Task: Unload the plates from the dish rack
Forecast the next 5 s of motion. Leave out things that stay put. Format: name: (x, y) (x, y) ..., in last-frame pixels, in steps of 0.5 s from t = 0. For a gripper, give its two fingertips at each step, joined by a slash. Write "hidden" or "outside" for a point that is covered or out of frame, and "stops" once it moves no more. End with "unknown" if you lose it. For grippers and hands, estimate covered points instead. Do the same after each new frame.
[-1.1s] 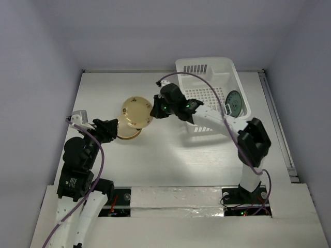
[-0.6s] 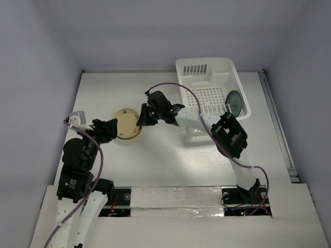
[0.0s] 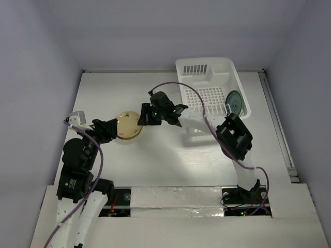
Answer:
blue-green patterned plate: (234, 104) (234, 104) (234, 104) (234, 105) (236, 104) hidden (159, 97) (134, 114) (127, 121) (128, 124) (128, 124)
right gripper: (138, 124)/(141, 119) (194, 100)/(197, 95) (235, 107)/(240, 105) (230, 110)/(234, 108) (232, 109)/(235, 107) (231, 106)/(235, 104) (184, 102)/(187, 103) (148, 114)/(151, 116) (137, 121)/(140, 120) (141, 125)/(144, 122) (164, 119)/(170, 126)

